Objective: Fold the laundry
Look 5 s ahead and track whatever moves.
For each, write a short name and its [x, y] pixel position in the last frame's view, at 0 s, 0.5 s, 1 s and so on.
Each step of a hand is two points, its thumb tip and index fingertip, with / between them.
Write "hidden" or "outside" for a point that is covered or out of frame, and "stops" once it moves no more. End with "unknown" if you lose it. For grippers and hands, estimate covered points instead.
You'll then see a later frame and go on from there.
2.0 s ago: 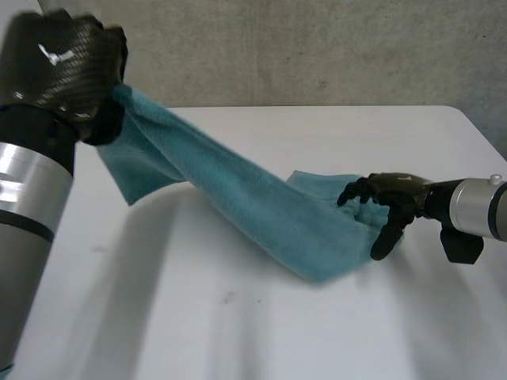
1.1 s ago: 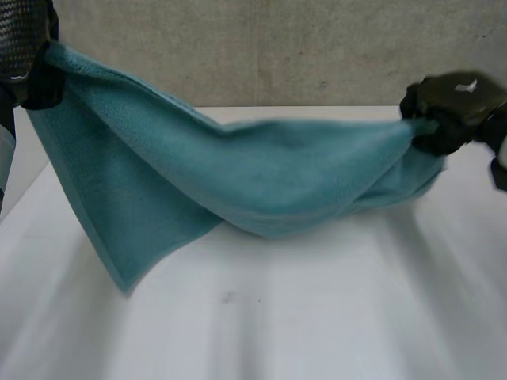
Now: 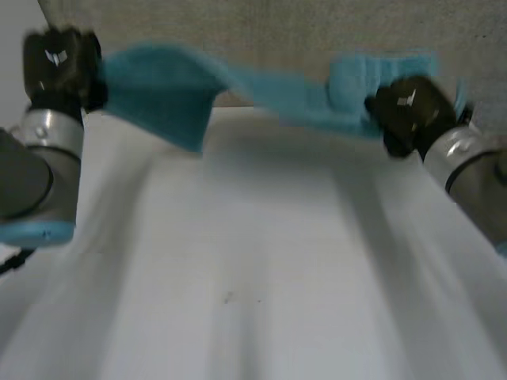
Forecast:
teal towel: [257, 97] [277, 196] [277, 196] [277, 195] [277, 199] [278, 216] [285, 215] [285, 199] stops
left robot hand: [103, 89]/[100, 74] [96, 154]/[92, 142] [84, 147]/[80, 135] [75, 143]/[71, 131] [74, 161]/[71, 150] [67, 212]/[70, 198] [102, 185]/[108, 168] [127, 168]/[134, 142] [118, 179]/[127, 113] [109, 208]/[118, 144] [107, 215]/[116, 151]
right robot hand: [388, 142]/[375, 122] [382, 241]/[368, 195] [406, 258]/[384, 214] [428, 267]/[401, 228] [449, 244]/[433, 223] [504, 240]/[490, 215] [482, 223]/[458, 177] [439, 185]/[423, 149] [449, 180]/[437, 123] [456, 228]/[442, 191] [457, 235]/[446, 209]

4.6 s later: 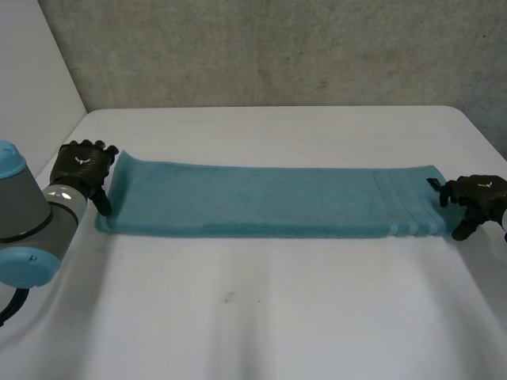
teal towel: [285, 199] [285, 199] [307, 202] [360, 208] [363, 208] [363, 208] [363, 208] [363, 208] [363, 208] [365, 207] [345, 208]
left robot hand: [107, 214]/[116, 150] [107, 215]/[116, 151] [107, 214]/[116, 150] [105, 211]/[114, 146] [105, 213]/[114, 147] [108, 216]/[119, 151] [112, 219]/[122, 153] [114, 221]/[124, 155] [115, 222]/[127, 156] [116, 220]/[127, 153] [137, 218]/[152, 149]
right robot hand: [457, 237]/[443, 205] [457, 234]/[447, 209] [456, 232]/[450, 212] outside [240, 180]/[222, 157] [431, 196]/[422, 161] outside outside outside outside outside

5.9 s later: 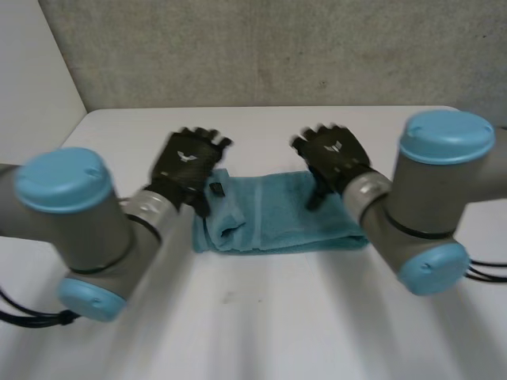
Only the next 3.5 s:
teal towel: [280, 211] [277, 211] [277, 211] [266, 211] [234, 214] stops
left robot hand: [205, 215]/[229, 142] [193, 219]/[198, 156] [194, 237]/[206, 165] [173, 224]/[181, 149] [152, 211]/[158, 134] [149, 192]/[156, 108] [146, 172]/[154, 83] [143, 156]/[152, 63]
right robot hand: [311, 207]/[294, 145] [368, 245]/[355, 206] [365, 242]/[355, 212] [339, 225]/[326, 202] [216, 226]/[191, 197] [275, 183]/[258, 133] [333, 141]/[324, 68] [380, 107]/[378, 17]

